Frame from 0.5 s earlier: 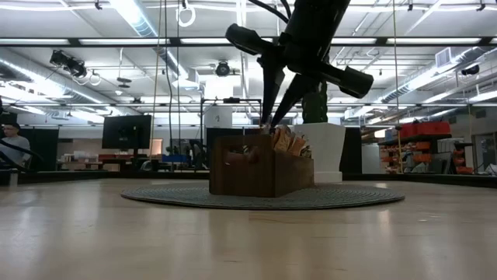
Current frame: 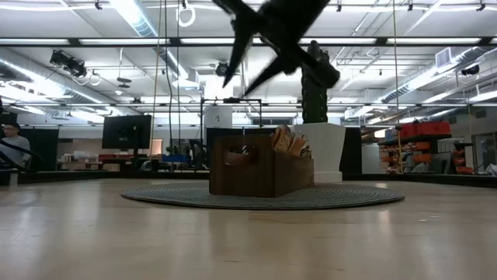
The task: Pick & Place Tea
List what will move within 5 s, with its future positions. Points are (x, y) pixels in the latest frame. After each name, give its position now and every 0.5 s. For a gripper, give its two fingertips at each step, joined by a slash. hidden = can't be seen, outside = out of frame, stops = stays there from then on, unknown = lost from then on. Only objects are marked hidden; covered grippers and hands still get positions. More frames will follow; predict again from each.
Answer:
robot's left gripper: outside outside outside (133, 35)/(133, 35) (138, 46)/(138, 46) (139, 50)/(139, 50) (139, 52)/(139, 51) (129, 48)/(129, 48) (122, 68)/(122, 67) (129, 73)/(129, 73) (130, 73)/(130, 73)
robot's right gripper: (229, 93)/(245, 105) (208, 36)/(208, 37) outside outside (331, 33)/(331, 33) (369, 67)/(369, 67) (382, 70)/(382, 70) (388, 79)/(388, 79) (390, 76)/(390, 76) (388, 82)/(388, 82) (390, 80)/(387, 83)

